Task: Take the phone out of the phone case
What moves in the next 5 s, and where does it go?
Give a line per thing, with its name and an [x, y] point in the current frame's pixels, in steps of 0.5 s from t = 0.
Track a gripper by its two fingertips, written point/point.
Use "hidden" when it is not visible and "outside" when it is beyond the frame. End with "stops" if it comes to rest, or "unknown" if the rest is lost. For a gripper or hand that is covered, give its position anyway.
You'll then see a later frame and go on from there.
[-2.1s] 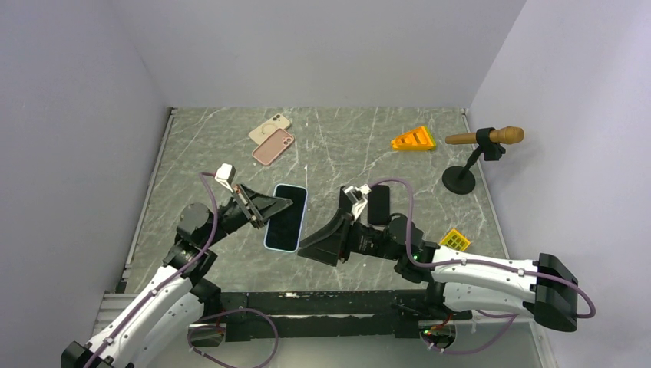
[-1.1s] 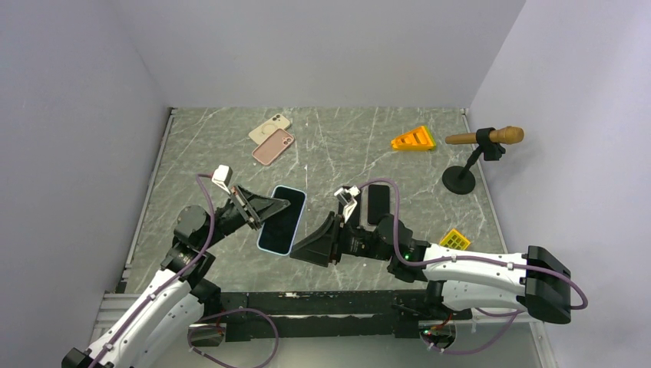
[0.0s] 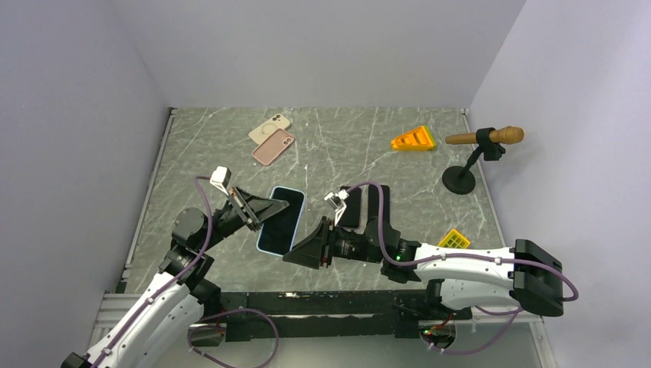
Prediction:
black smartphone: [281, 221] [279, 219] [278, 217] [279, 217] [280, 215] [280, 215] [279, 214] [276, 212] [275, 210] [274, 209] [278, 206]
light blue phone case: [281, 221] [279, 219] [278, 217] [279, 217] [280, 215] [280, 215] [279, 214] [276, 212] [275, 210] [274, 209] [278, 206]
robot's left gripper: [288, 203]/[287, 202] [289, 202]/[289, 201] [286, 196]/[285, 195] [284, 195]/[284, 194] [285, 196]/[284, 195] [284, 196]/[284, 194] [285, 196]/[285, 195] [281, 194]/[281, 193] stops
robot's right gripper: [283, 256]/[286, 252] [281, 255]/[281, 254] [280, 247]/[280, 245] [296, 234]/[303, 235] [298, 243]/[301, 243] [289, 247]/[290, 247] [286, 248]/[288, 248] [281, 247]/[283, 248] [282, 244]/[285, 245] [283, 238]/[286, 240] [276, 229]/[278, 231]

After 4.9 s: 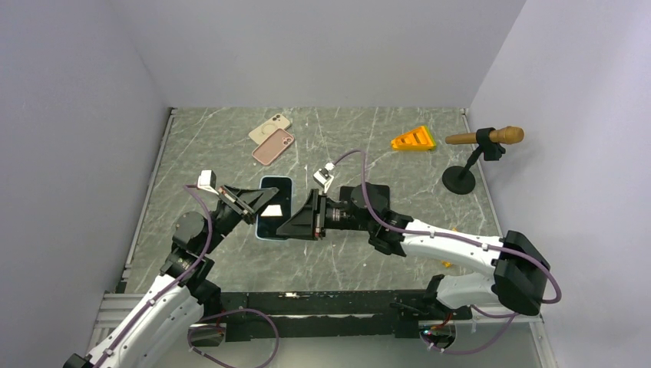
black smartphone: [274, 207] [296, 198] [333, 193] [332, 195] [334, 195] [334, 191] [329, 196] [326, 199] [322, 194] [320, 191] [319, 188]
light blue phone case: [274, 207] [296, 198] [333, 193] [332, 195] [334, 195] [334, 191] [329, 196] [326, 199] [322, 194] [320, 191] [319, 188]
robot's left gripper: [278, 191]/[278, 189] [295, 208]/[300, 200] [304, 218]/[310, 218] [316, 227]/[319, 228] [318, 224]/[320, 225] [317, 222]/[318, 222] [310, 227]/[310, 228] [301, 225]/[306, 231] [309, 225]/[315, 236] [313, 215]/[320, 224] [314, 215]/[318, 219]
robot's right gripper: [277, 229]/[280, 232] [293, 220]/[293, 220] [326, 213]/[327, 214] [326, 217]/[326, 218] [328, 219]/[328, 219] [327, 216]/[327, 216] [324, 221]/[324, 222] [325, 222]/[324, 222] [318, 214]/[318, 215] [315, 211]/[315, 212] [313, 208]/[312, 209]

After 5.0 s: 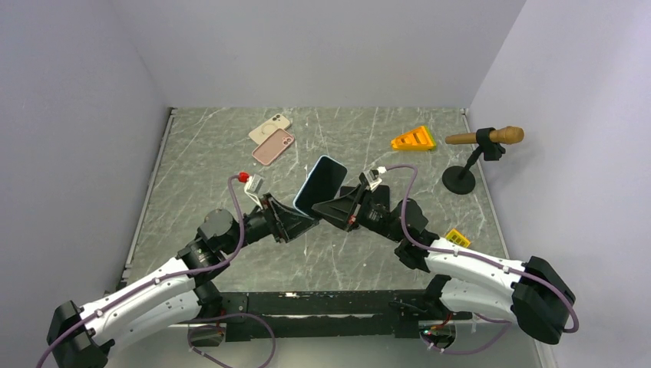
black smartphone: [319, 188] [306, 195] [314, 195] [338, 213] [338, 220] [335, 225] [329, 222] [325, 214] [320, 212] stops
light blue phone case: [319, 188] [305, 194] [283, 203] [253, 201] [249, 185] stops
robot's left gripper: [313, 214]/[317, 218] [302, 206]/[304, 205] [285, 213]/[287, 212] [244, 210]/[246, 208] [241, 185]/[242, 183] [223, 196]/[239, 177] [229, 222]/[249, 205] [256, 236]/[278, 227] [253, 235]/[275, 226] [243, 204]/[266, 200] [186, 176]/[216, 177]
robot's right gripper: [312, 208]/[312, 208] [298, 216]/[298, 217] [303, 218]/[303, 218] [331, 239]/[332, 239] [335, 244]/[335, 244] [329, 246]/[330, 246] [325, 245]/[326, 246] [318, 219]/[319, 220] [315, 223]/[322, 226] [321, 200]/[345, 202] [386, 150]/[421, 151]

